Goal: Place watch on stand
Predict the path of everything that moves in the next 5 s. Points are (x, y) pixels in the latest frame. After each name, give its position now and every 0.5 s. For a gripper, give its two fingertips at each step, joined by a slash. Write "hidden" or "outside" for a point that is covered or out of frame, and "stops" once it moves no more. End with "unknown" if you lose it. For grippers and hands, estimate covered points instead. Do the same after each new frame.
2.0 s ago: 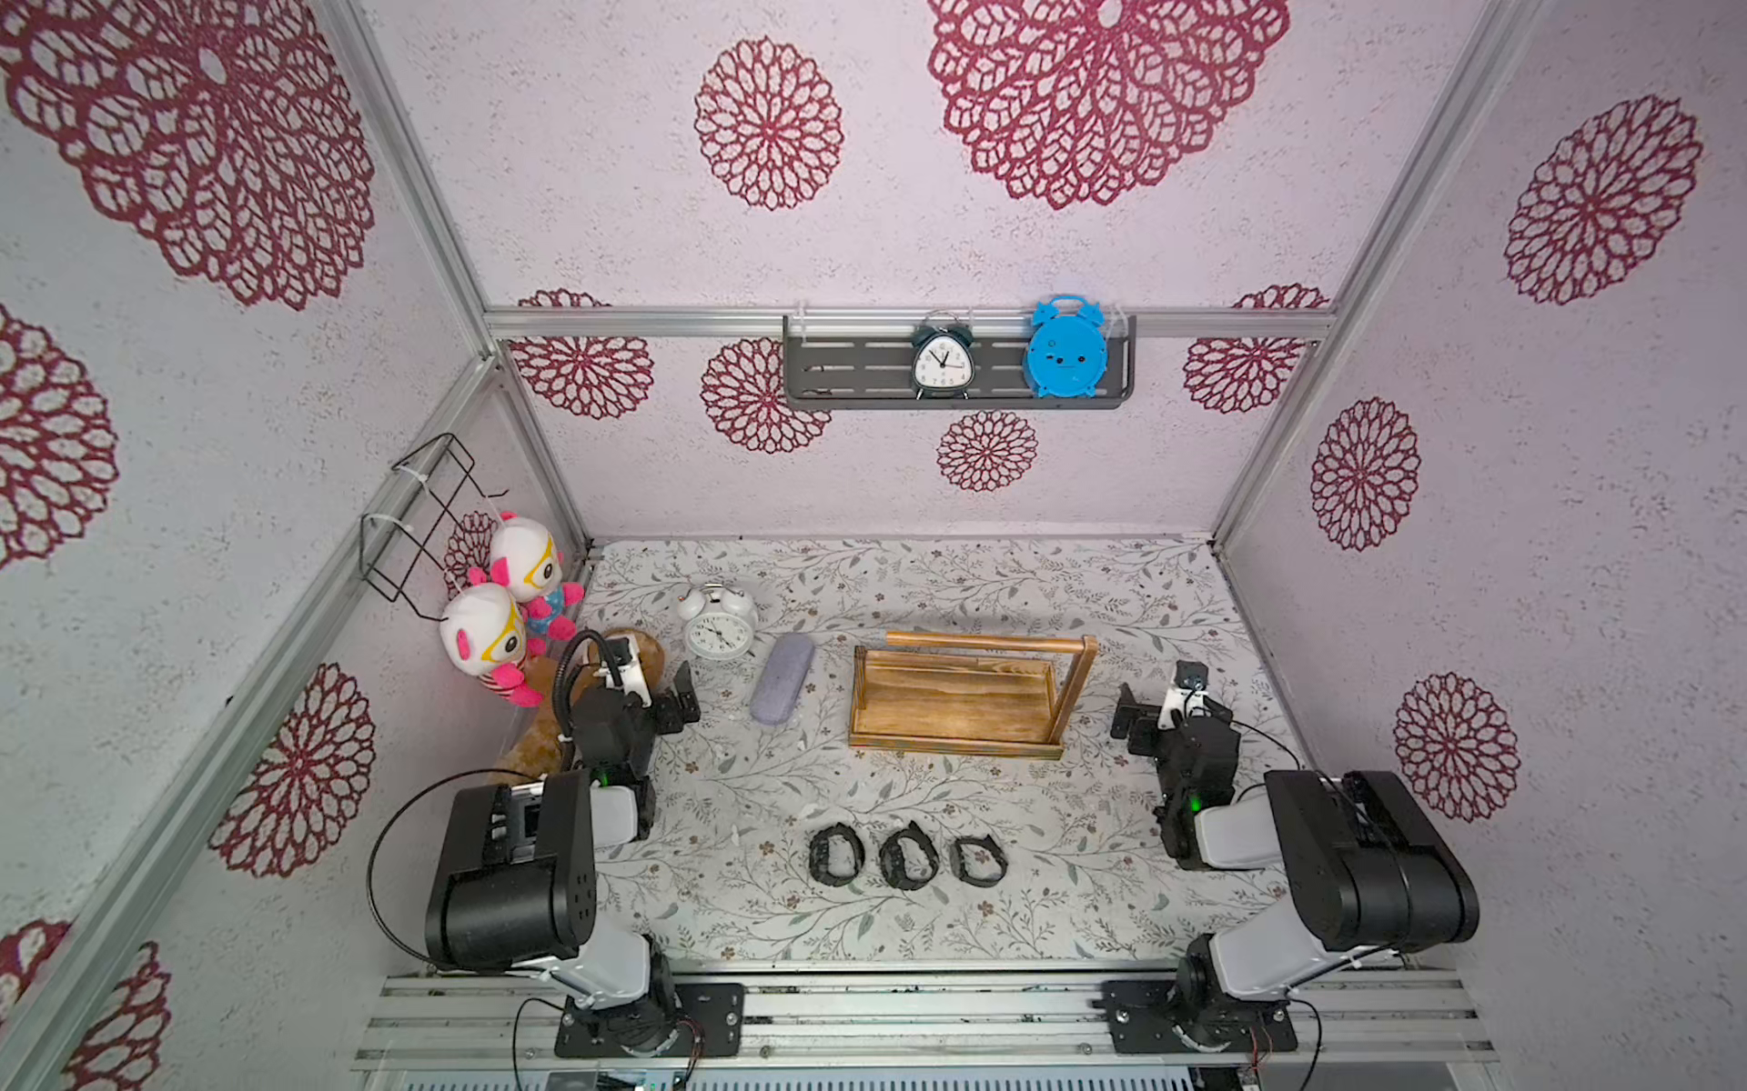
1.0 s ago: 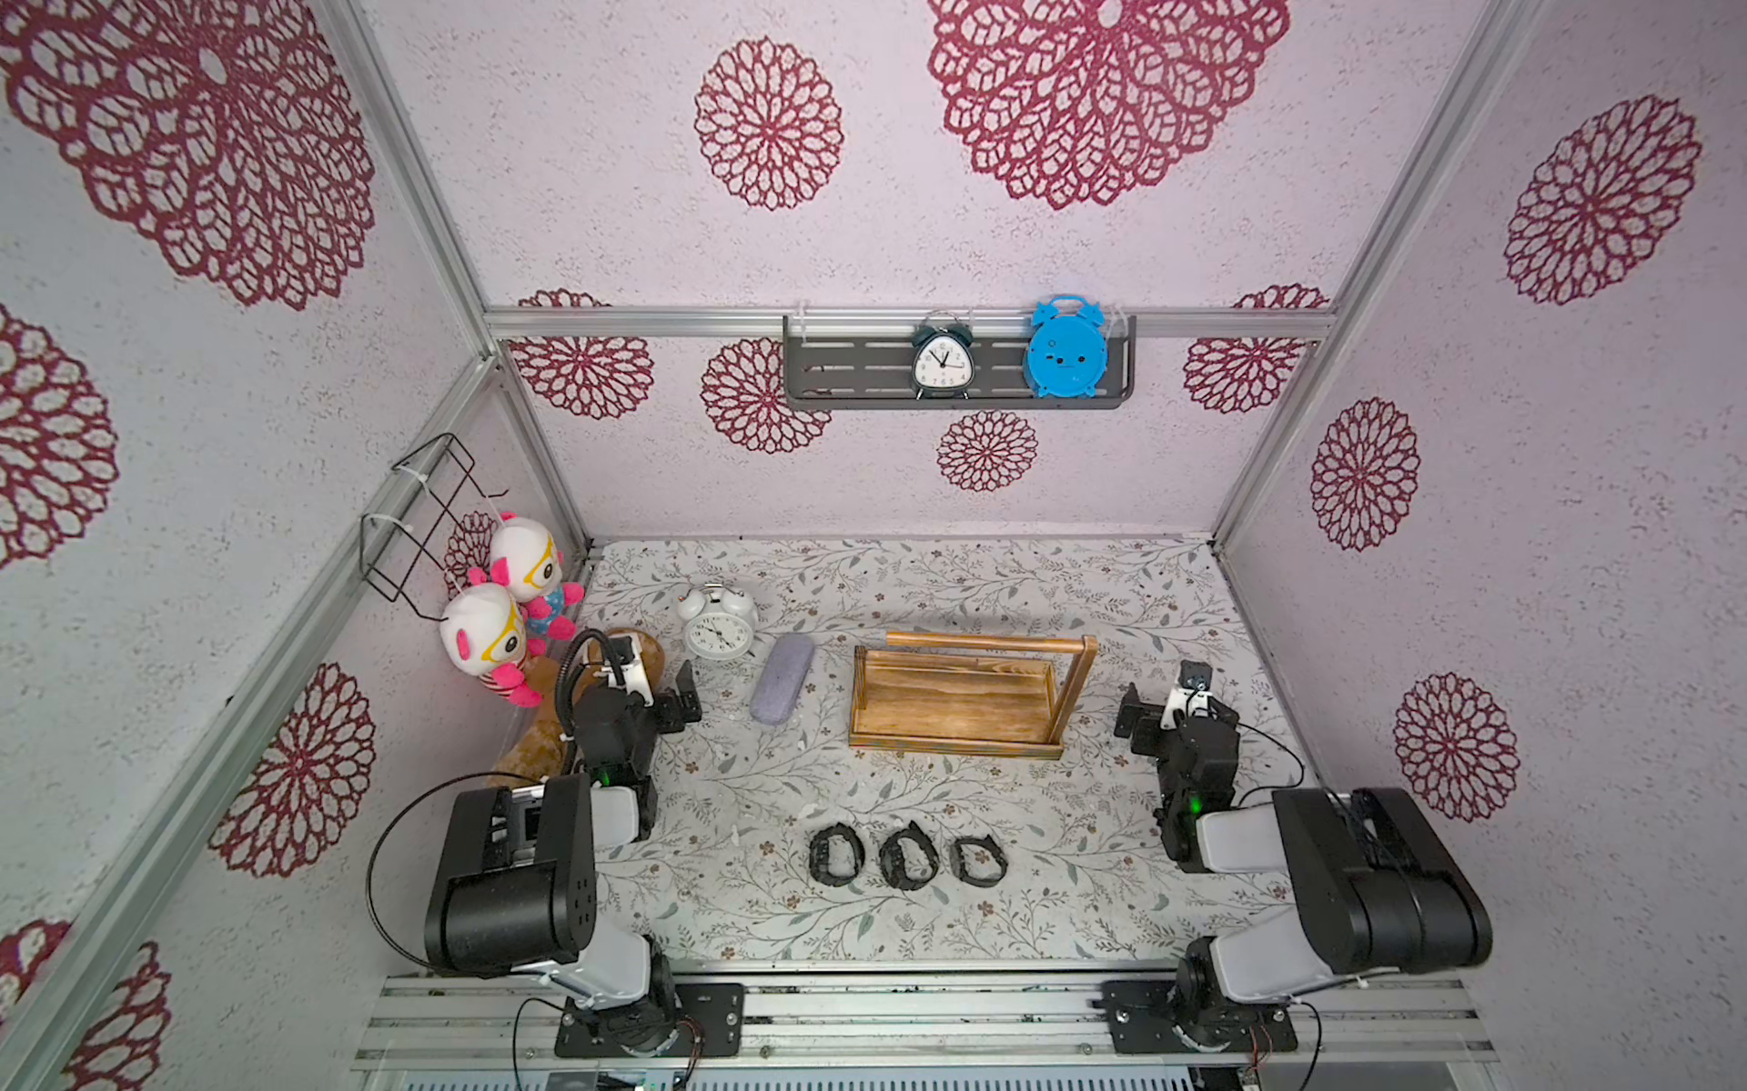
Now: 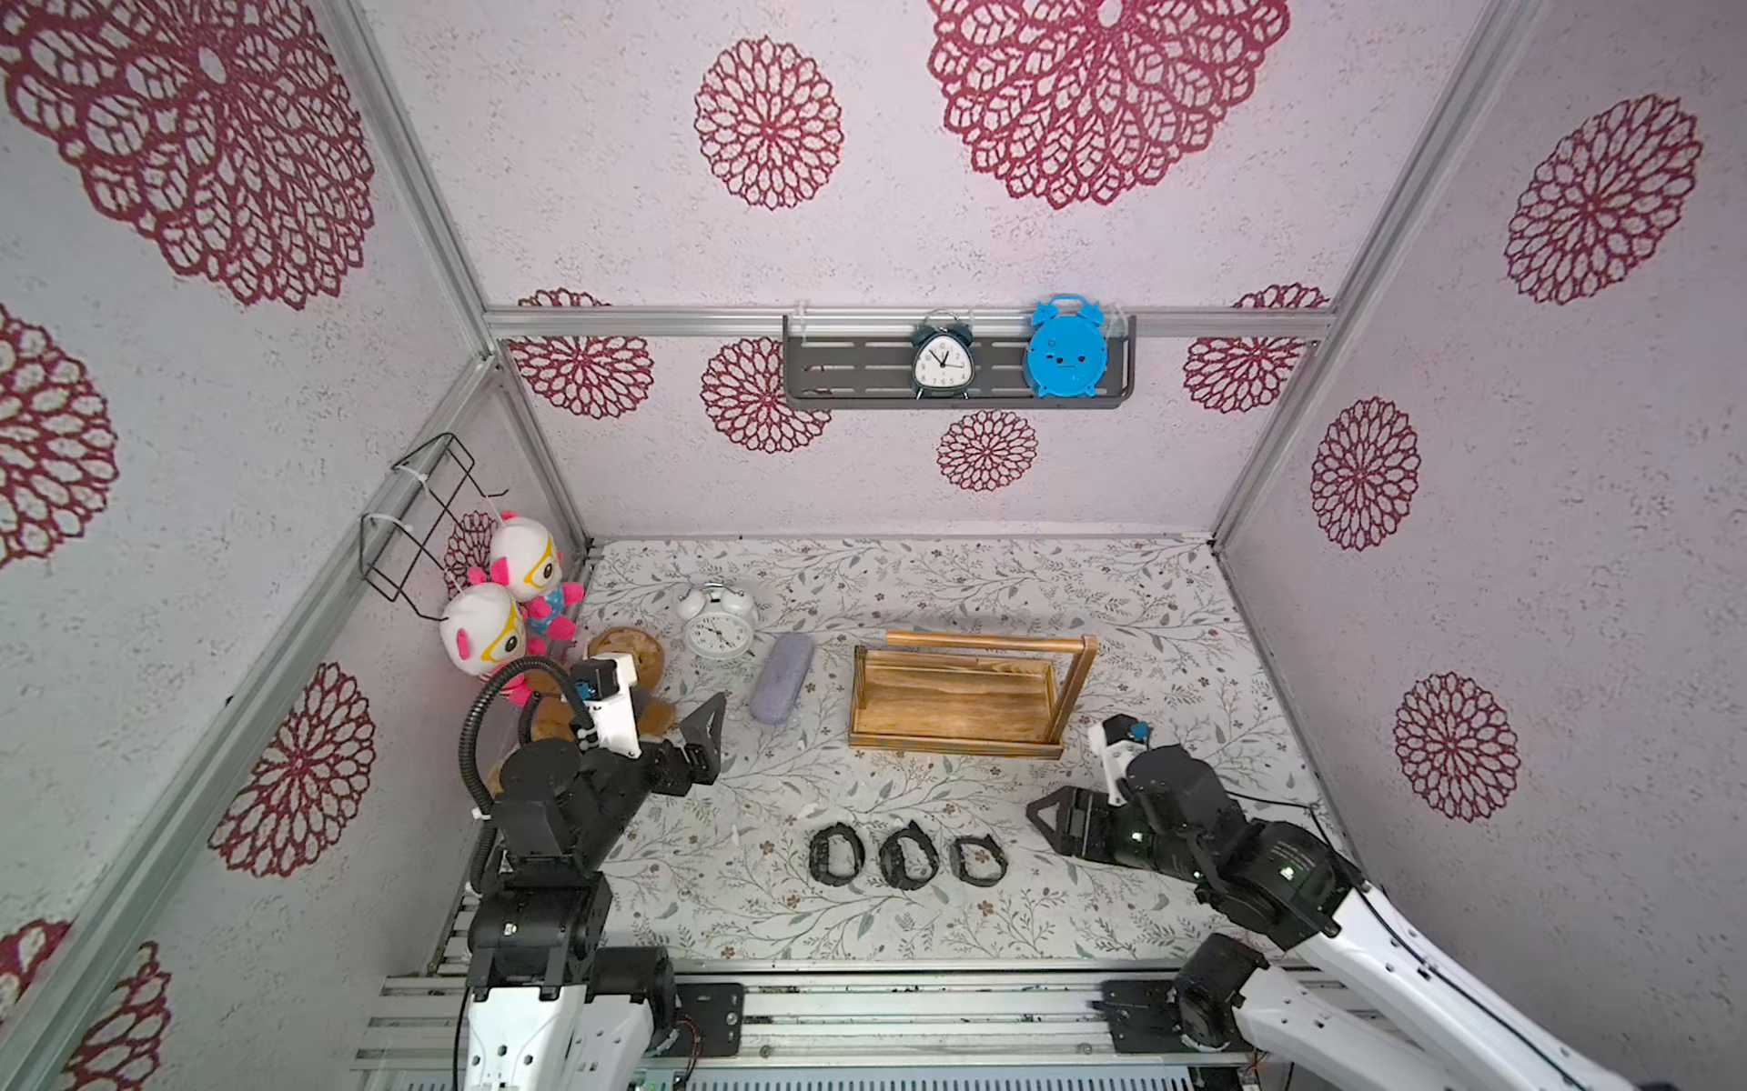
black wristwatch: (835, 854) (835, 854) (835, 854) (835, 854) (835, 854) (835, 854) (835, 854) (846, 823) (914, 740) (913, 706) (898, 696)
robot's left gripper: (647, 692)/(722, 697) (633, 733)/(708, 725) (619, 747)/(694, 732) (618, 754)/(688, 731) (623, 757)/(692, 733) (630, 757)/(698, 734) (632, 758)/(700, 734) (642, 761)/(708, 736) (734, 725)/(769, 715) (828, 692)/(837, 709) (867, 701)/(868, 728)
robot's right gripper: (1028, 812)/(1067, 820) (859, 834)/(898, 827) (811, 875)/(847, 863) (800, 874)/(833, 863) (806, 865)/(836, 856) (813, 860)/(838, 853) (818, 855)/(837, 849) (830, 833)/(844, 829) (911, 757)/(922, 755) (920, 733)/(927, 728) (908, 723)/(912, 718)

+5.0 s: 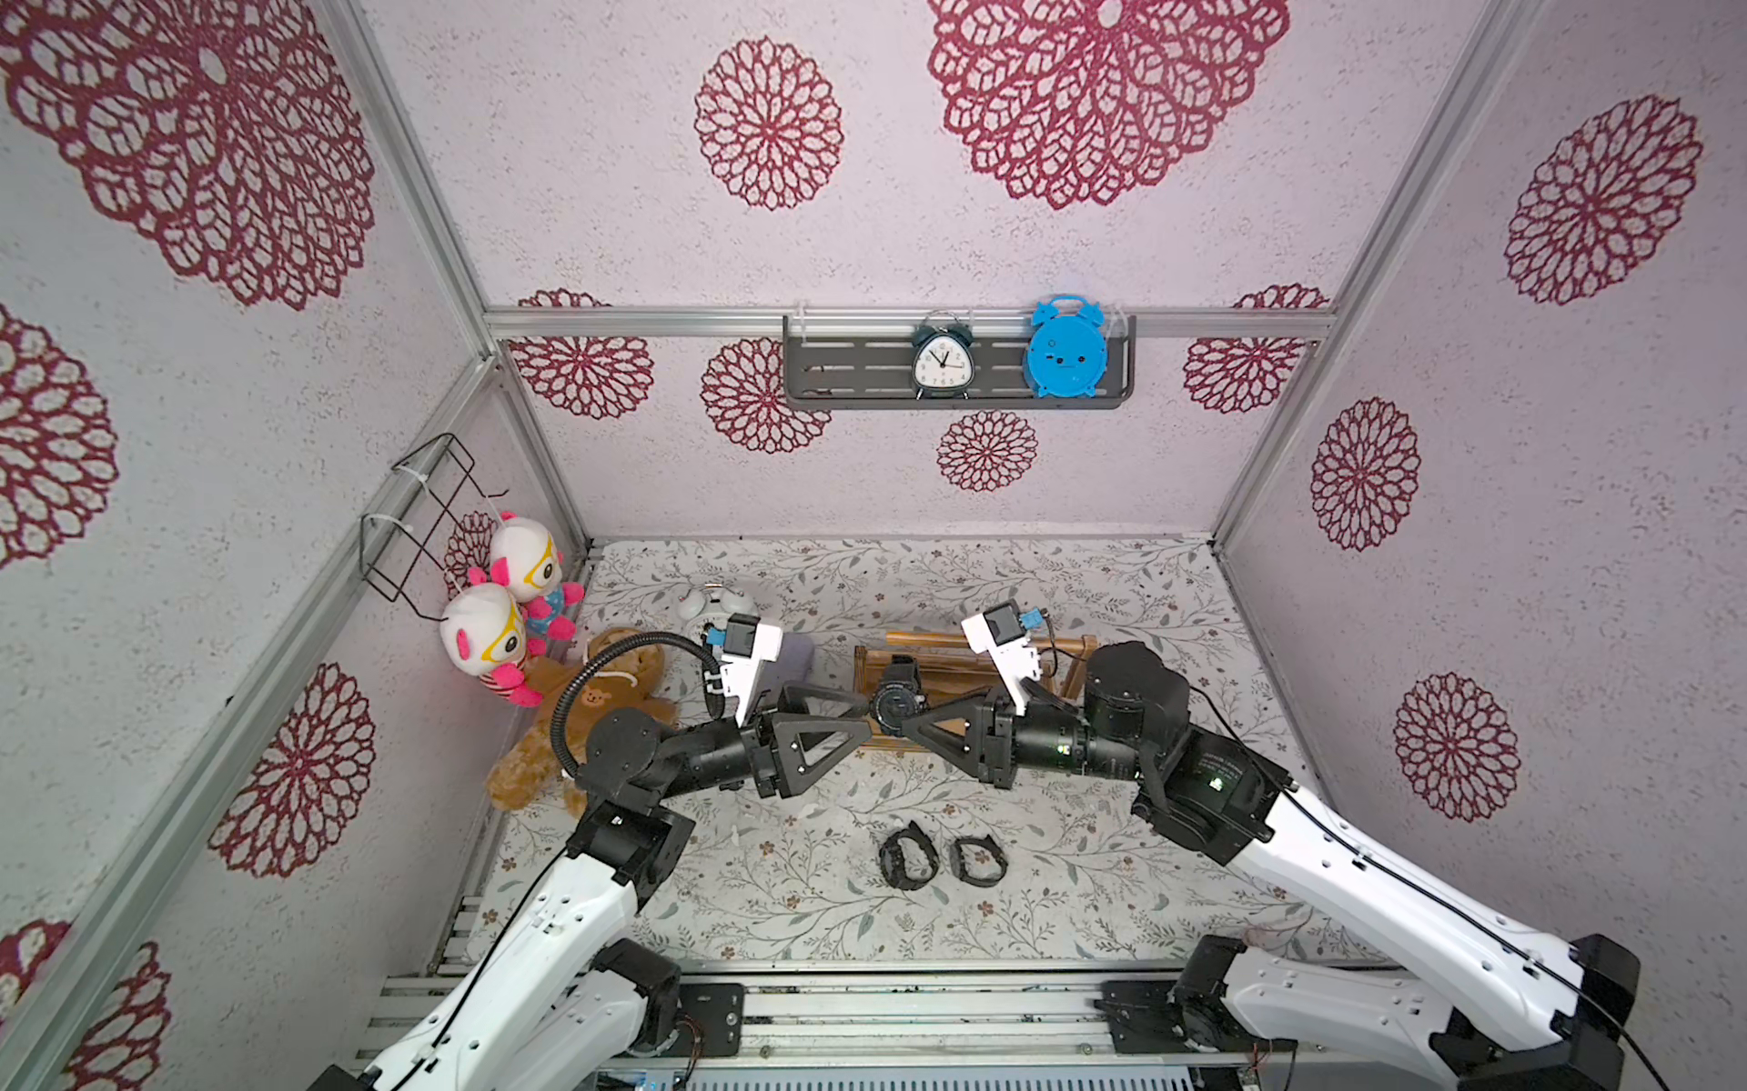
black wristwatch: (898, 696) (890, 693) (882, 685) (876, 685) (863, 665) (866, 647) (877, 642) (893, 639) (907, 642) (917, 638) (933, 636)
robot's left gripper: (867, 701)/(868, 728) (873, 701)/(875, 719) (877, 704)/(878, 709) (875, 702)/(878, 707) (841, 667)/(845, 666) (860, 652)/(864, 649) (866, 644)/(870, 640) (888, 645)/(892, 641) (897, 647)/(901, 642) (908, 649)/(913, 645) (924, 640)/(929, 635)
robot's right gripper: (908, 723)/(912, 718) (898, 722)/(903, 716) (892, 718)/(896, 712) (911, 709)/(941, 686) (1040, 687)/(1091, 675) (1058, 701)/(1111, 691) (1060, 707)/(1113, 696) stops

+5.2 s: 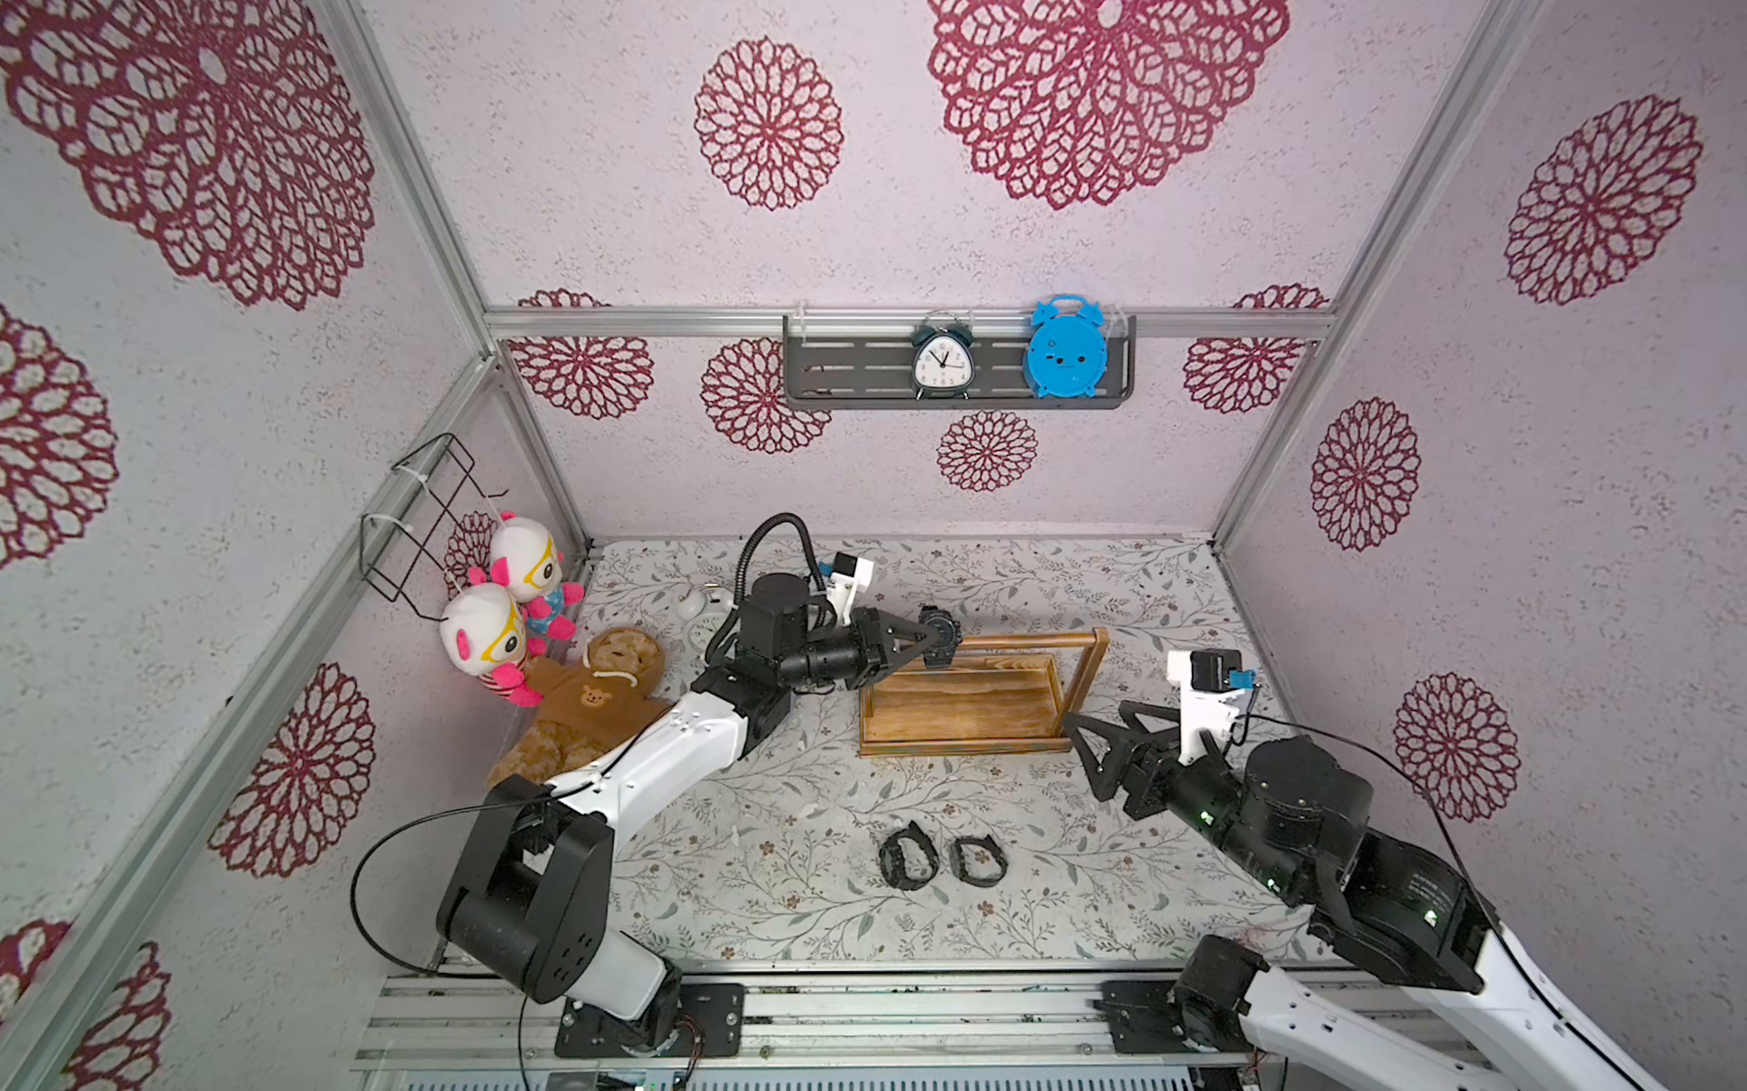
black wristwatch: (939, 636) (973, 633) (1003, 629) (1013, 635) (1013, 649) (996, 642) stops
robot's left gripper: (932, 641)/(937, 636) (966, 637)/(971, 632) (1002, 630)/(1009, 624) (1006, 629)/(1031, 614) (983, 630)/(1031, 613) (949, 628)/(1006, 622) (907, 618)/(969, 633) (814, 689)/(881, 707) (762, 764)/(824, 757) (760, 786)/(819, 770) (756, 796)/(812, 777)
robot's right gripper: (1065, 718)/(1118, 707) (1086, 724)/(1139, 714) (1091, 728)/(1145, 719) (1096, 731)/(1149, 723) (1085, 729)/(1138, 722) (1068, 729)/(1123, 722) (1063, 735)/(1122, 727) (1022, 776)/(1074, 762) (954, 855)/(996, 837) (903, 860)/(945, 845) (884, 863)/(923, 849)

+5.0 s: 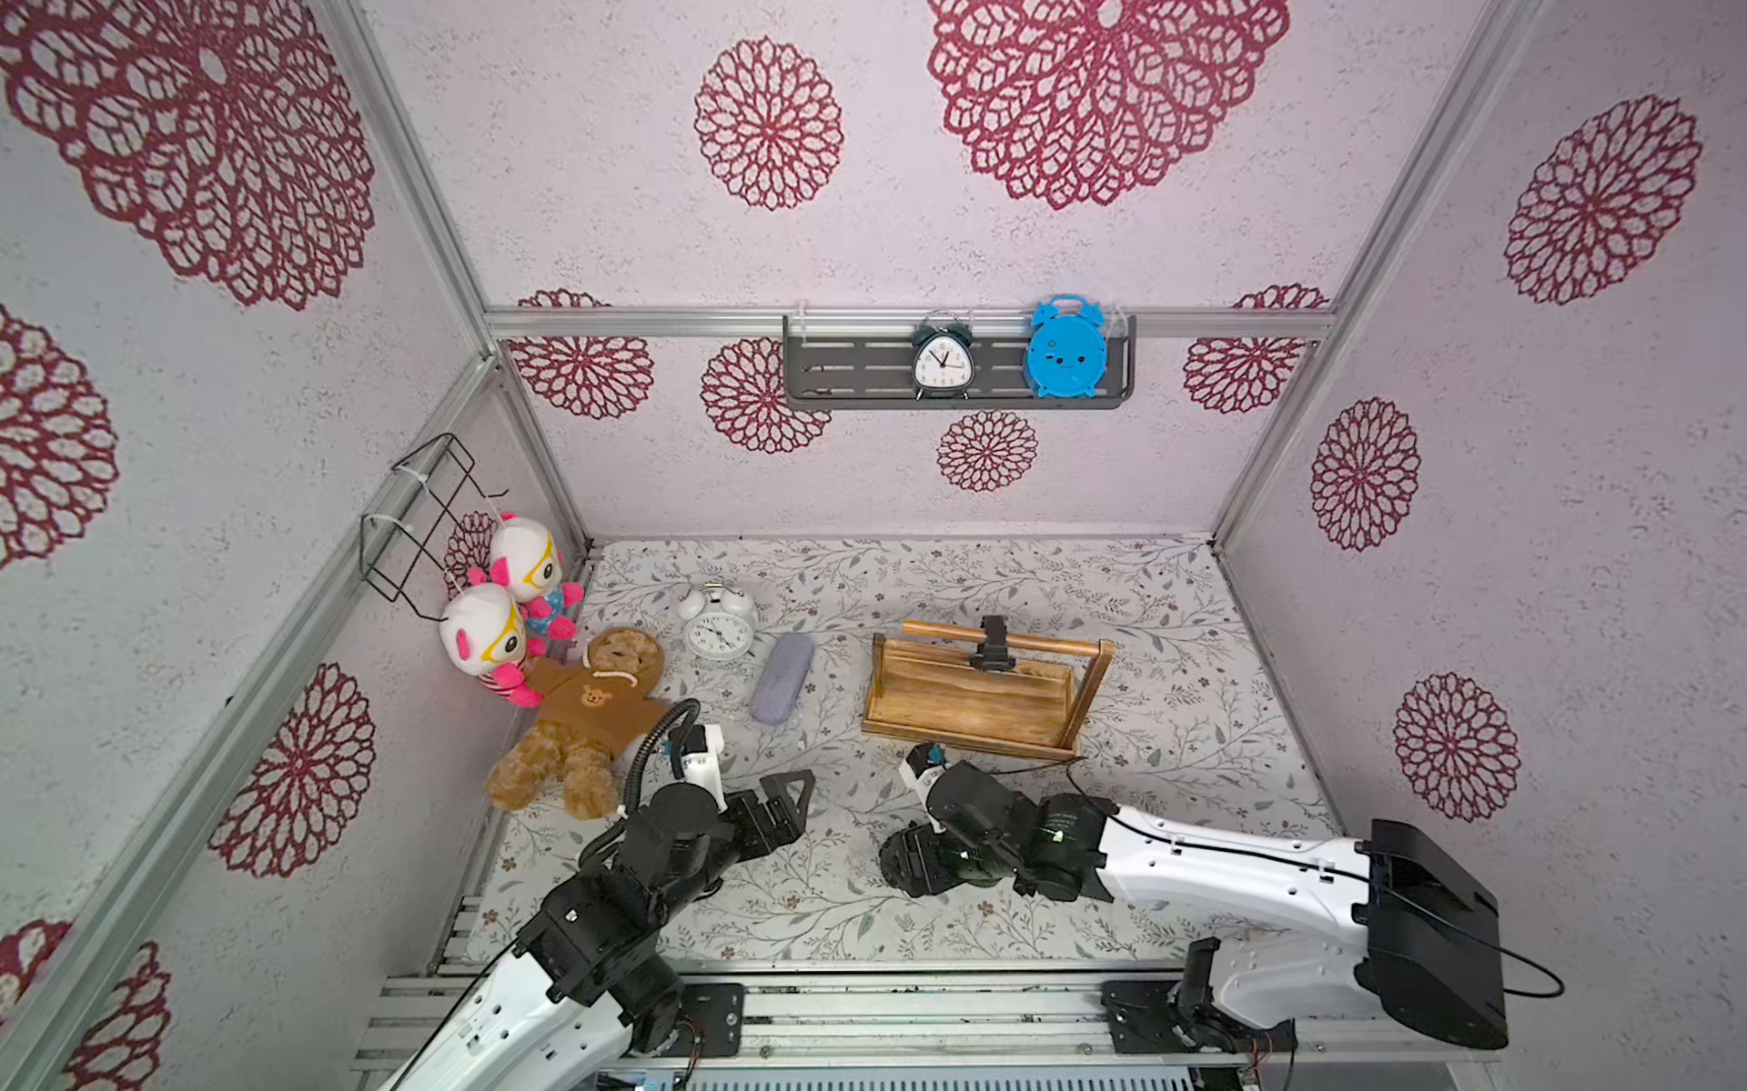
black wristwatch: (909, 856) (909, 856) (908, 856) (905, 856) (899, 851) (893, 824) (942, 726) (916, 720) (908, 718) stops
robot's left gripper: (756, 796)/(812, 777) (756, 799)/(811, 779) (755, 802)/(811, 781) (754, 807)/(808, 785) (753, 808)/(806, 785) (763, 802)/(813, 785) (841, 750)/(865, 762) (887, 722)/(899, 736) stops
robot's right gripper: (883, 863)/(922, 848) (871, 866)/(905, 852) (880, 872)/(908, 860) (874, 864)/(897, 854) (880, 862)/(897, 854) (884, 827)/(896, 822) (943, 739)/(953, 736) (920, 737)/(928, 733) (916, 735)/(924, 732) (911, 727)/(918, 723) (907, 723)/(923, 715)

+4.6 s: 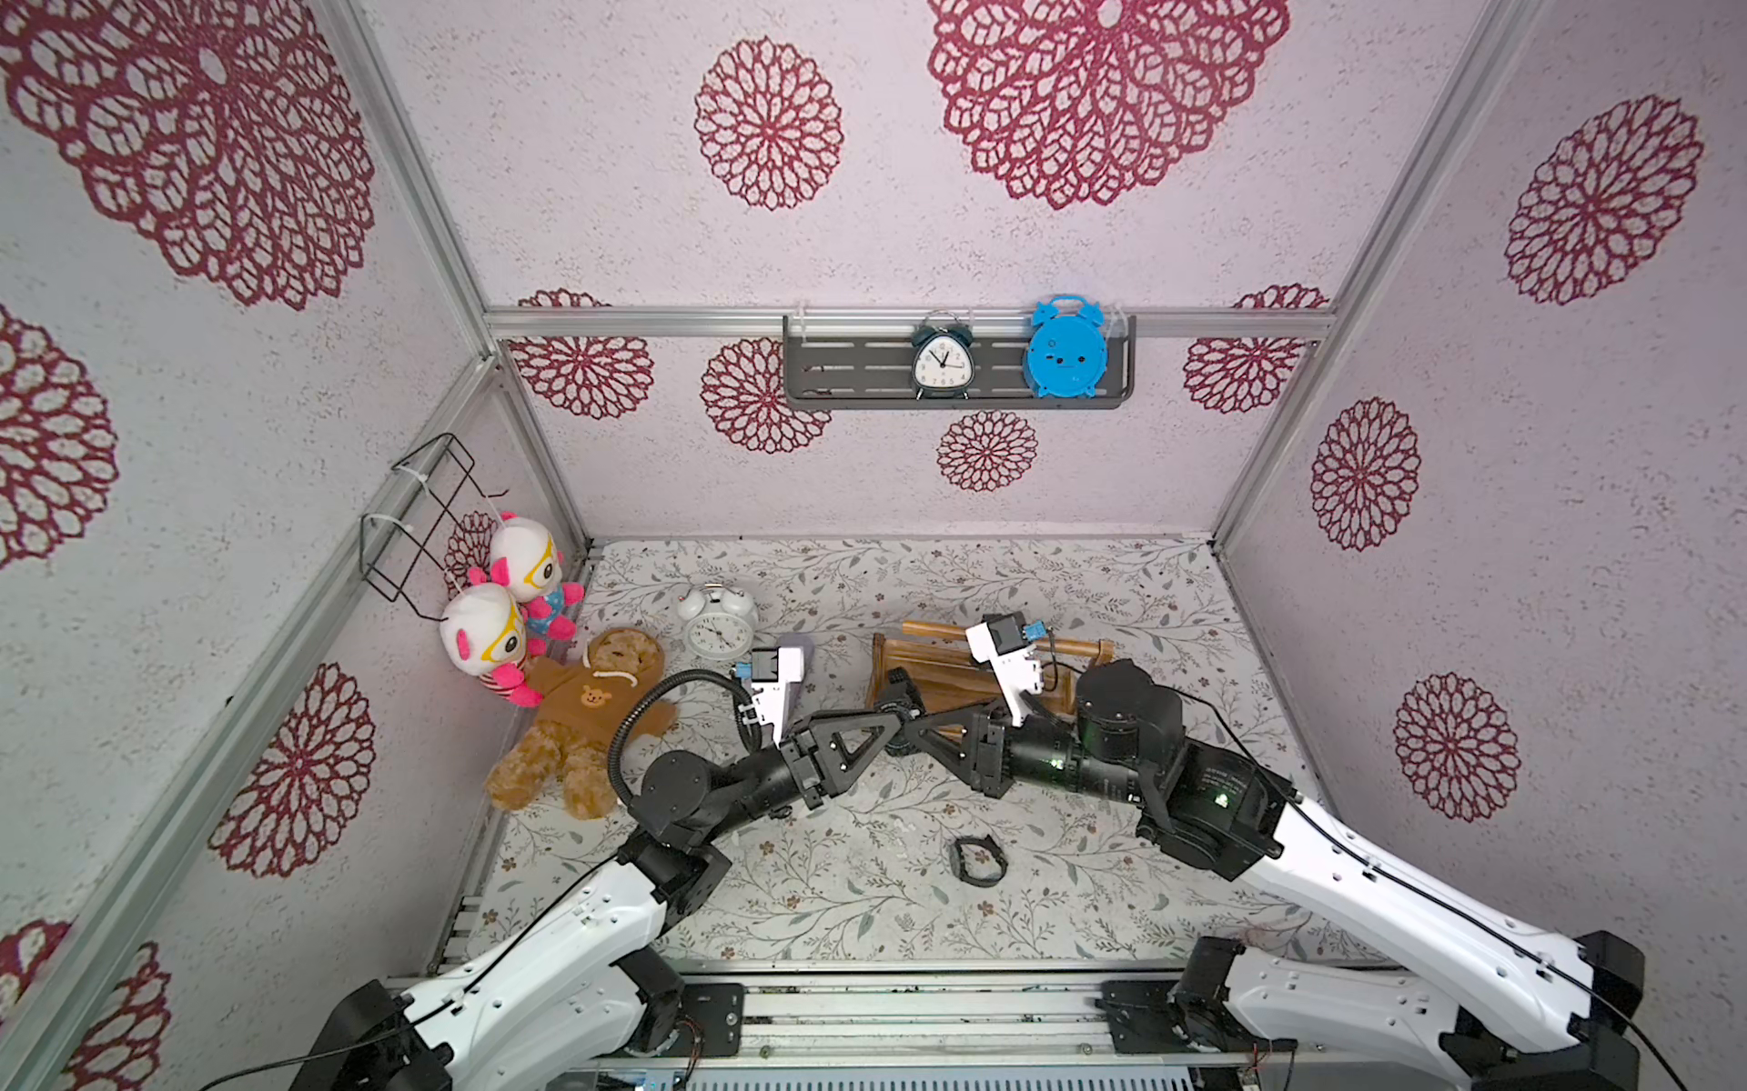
black wristwatch: (904, 712) (898, 715) (871, 685) (876, 646) (888, 631) (894, 625) (910, 621) (936, 622) (957, 626) stops
robot's left gripper: (897, 717)/(898, 723) (895, 718)/(895, 723) (865, 685)/(868, 688) (871, 644)/(875, 642) (884, 631)/(887, 627) (889, 616)/(892, 612) (906, 609)/(909, 603) (929, 613)/(932, 608) (956, 622)/(961, 617) (961, 614)/(971, 605) (963, 612)/(985, 597)
robot's right gripper: (910, 727)/(917, 723) (904, 721)/(930, 710) (986, 706)/(1029, 699) (1041, 722)/(1089, 718) (1052, 726)/(1101, 722) (1052, 730)/(1101, 726) (1053, 733)/(1101, 730) (1060, 737)/(1106, 735) stops

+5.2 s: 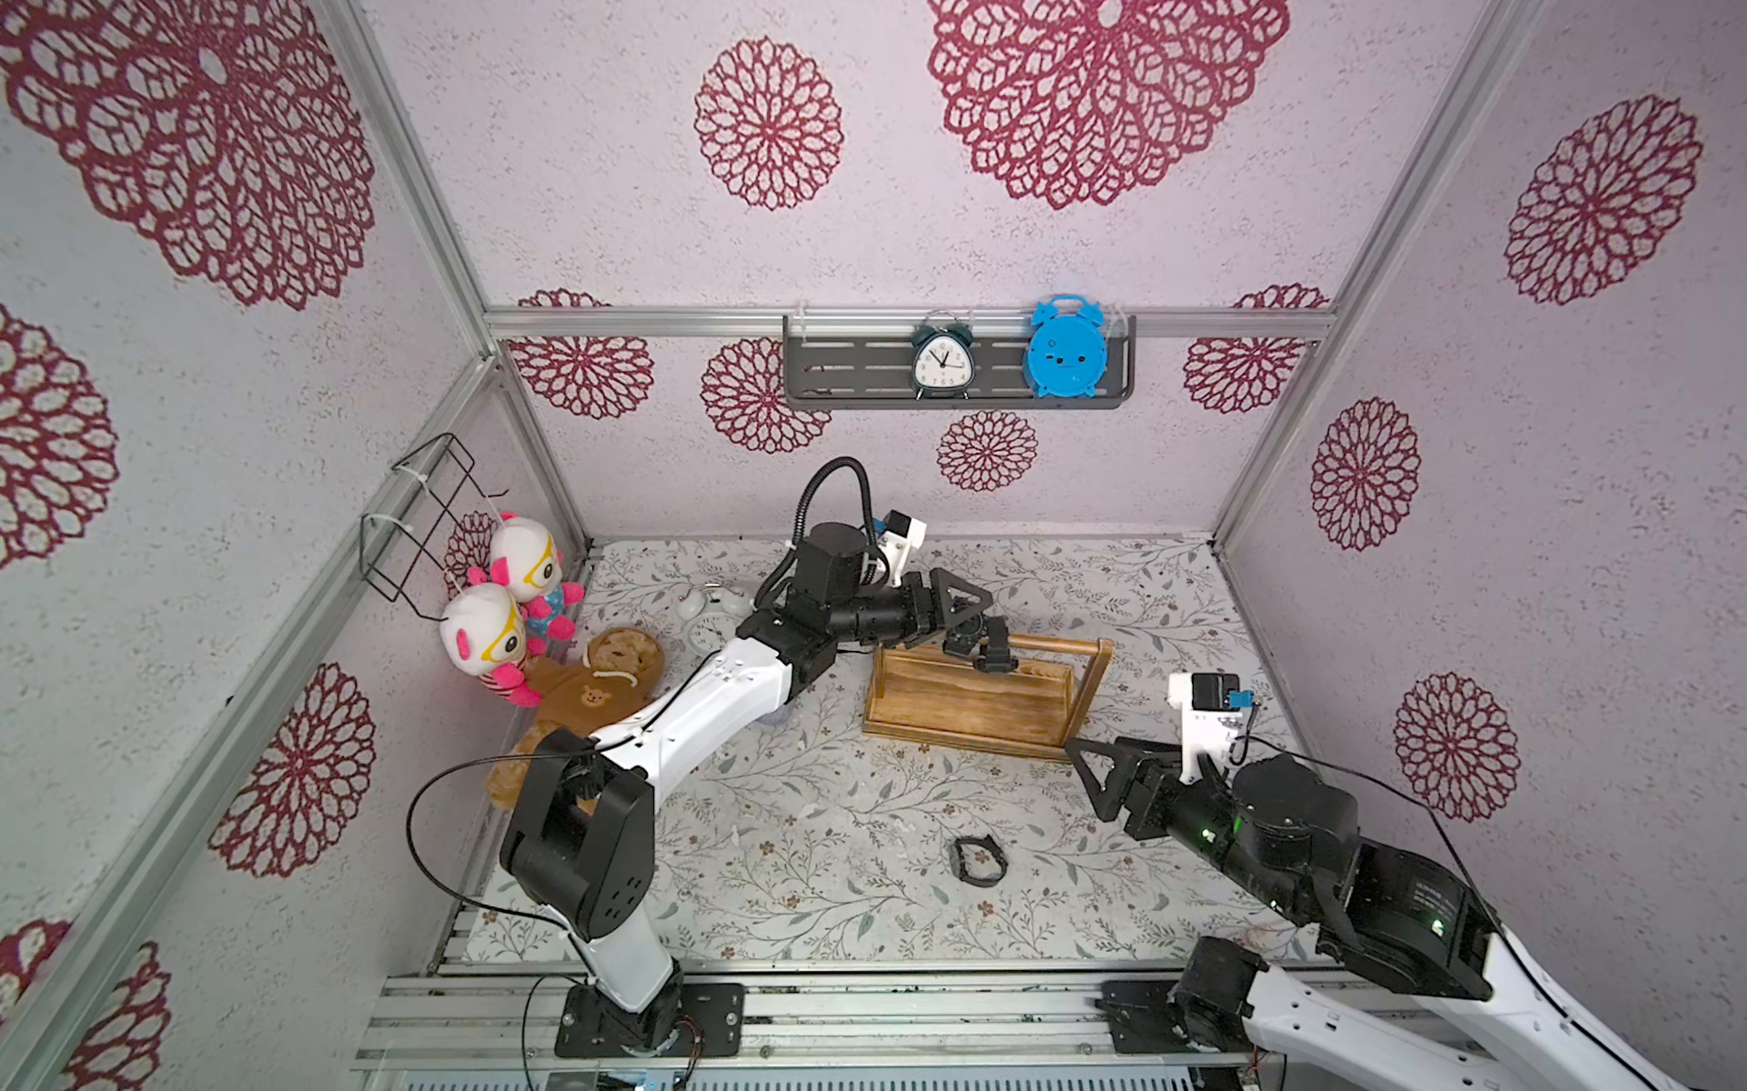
robot's left gripper: (960, 612)/(988, 598) (944, 604)/(988, 590) (922, 596)/(974, 586) (881, 570)/(941, 570) (806, 602)/(874, 616) (759, 692)/(824, 696) (751, 735)/(812, 730) (753, 740)/(812, 734) (755, 750)/(814, 742) stops
robot's right gripper: (1067, 745)/(1112, 744) (1064, 745)/(1110, 744) (1062, 745)/(1108, 744) (1057, 753)/(1104, 751) (998, 815)/(1043, 798) (976, 858)/(1016, 847) (952, 872)/(988, 864) (939, 856)/(965, 849) (950, 867)/(973, 860) stops

